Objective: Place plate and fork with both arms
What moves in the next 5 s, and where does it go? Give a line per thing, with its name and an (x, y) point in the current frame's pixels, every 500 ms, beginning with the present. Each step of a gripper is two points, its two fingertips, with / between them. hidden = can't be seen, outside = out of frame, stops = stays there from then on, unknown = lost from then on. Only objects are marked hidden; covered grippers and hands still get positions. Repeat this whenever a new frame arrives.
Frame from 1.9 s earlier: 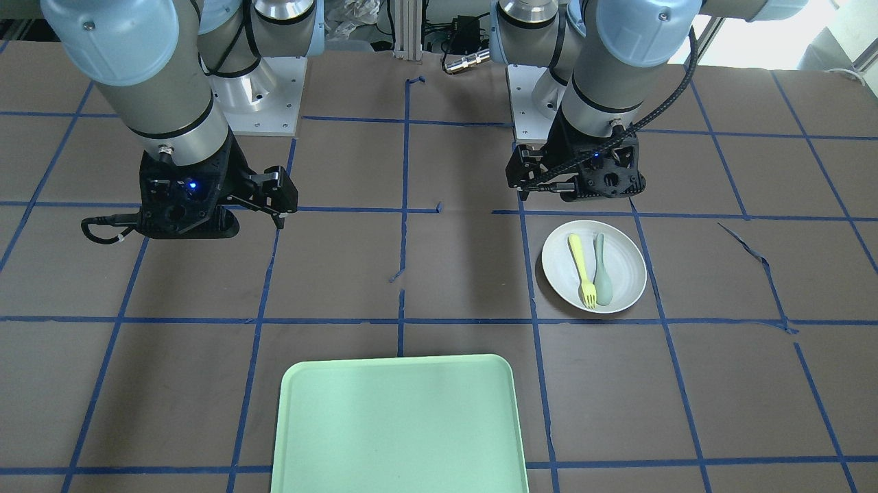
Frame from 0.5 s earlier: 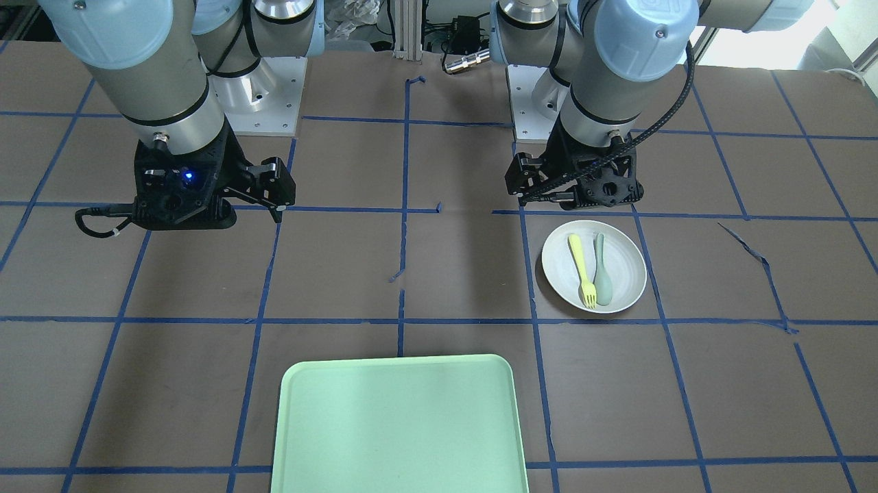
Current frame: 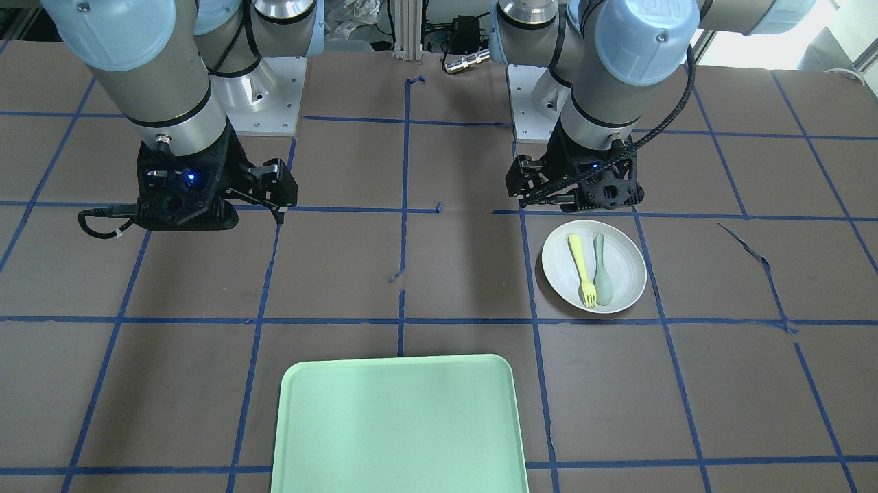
white round plate: (594, 266) (594, 266) (594, 266) (594, 266) (594, 266) (594, 266) (594, 274) (554, 320) (500, 368) (455, 389) (409, 409)
yellow plastic fork: (583, 271) (583, 271) (583, 271) (583, 271) (583, 271) (583, 272) (584, 280) (543, 326) (488, 374) (444, 394) (399, 414)
pale green spoon: (602, 271) (602, 271) (602, 271) (602, 271) (602, 271) (602, 272) (603, 279) (563, 320) (509, 364) (464, 384) (420, 404)
robot's left gripper: (581, 196)/(524, 204) (603, 204)/(546, 212) (681, 237)/(630, 243) (681, 260)/(643, 260) (659, 266)/(630, 264) (646, 268)/(627, 266) (641, 273)/(638, 273) (636, 296)/(634, 295) (536, 377)/(534, 377) (470, 412)/(468, 411) (449, 411)/(445, 411)

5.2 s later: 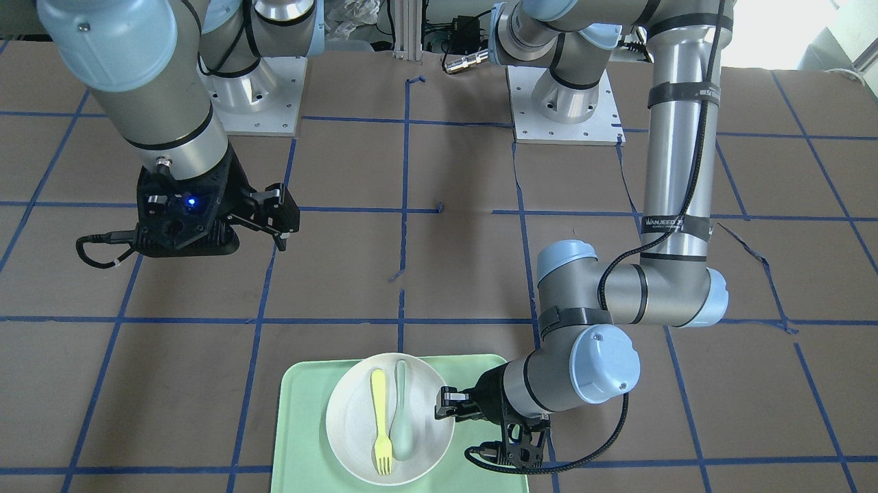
yellow plastic fork: (381, 422) (381, 422) (381, 422) (381, 422) (381, 422) (381, 422) (367, 427) (339, 437) (312, 447) stops
robot's left gripper: (457, 415)/(440, 413) (537, 391)/(486, 388) (607, 343)/(553, 339) (609, 335)/(557, 331) (605, 333)/(553, 328) stops
robot's right gripper: (282, 250)/(211, 253) (304, 351)/(232, 360) (370, 404)/(329, 415) (387, 408)/(355, 417) (387, 396)/(358, 404) (391, 393)/(363, 402) (379, 398)/(373, 399) (367, 400)/(360, 402) (314, 417)/(307, 418) (314, 419)/(307, 420) (326, 410)/(294, 412)

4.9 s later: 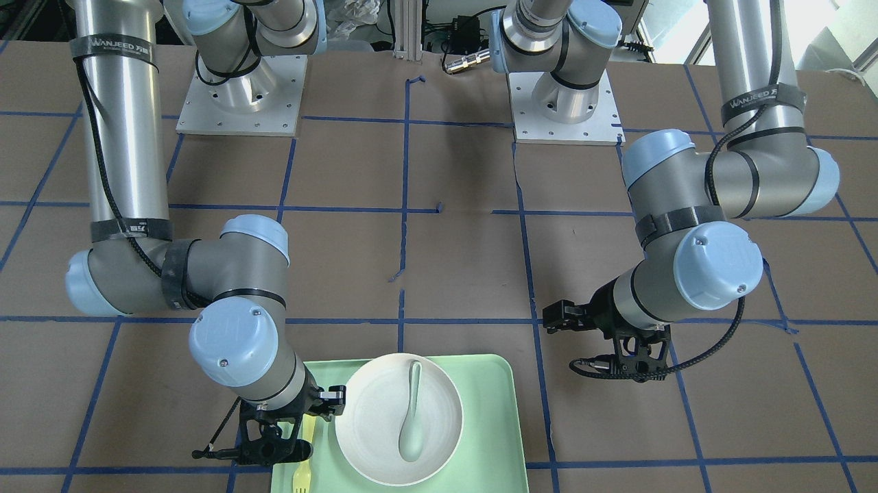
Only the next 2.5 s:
robot's left gripper: (603, 331)/(551, 327) (615, 307)/(560, 307) (614, 247)/(556, 253) (614, 203)/(555, 209) (600, 161)/(540, 166) (584, 176)/(524, 182)
robot's right gripper: (326, 413)/(297, 415) (317, 348)/(255, 351) (294, 241)/(226, 244) (296, 214)/(228, 217) (294, 212)/(226, 214) (287, 192)/(217, 193)

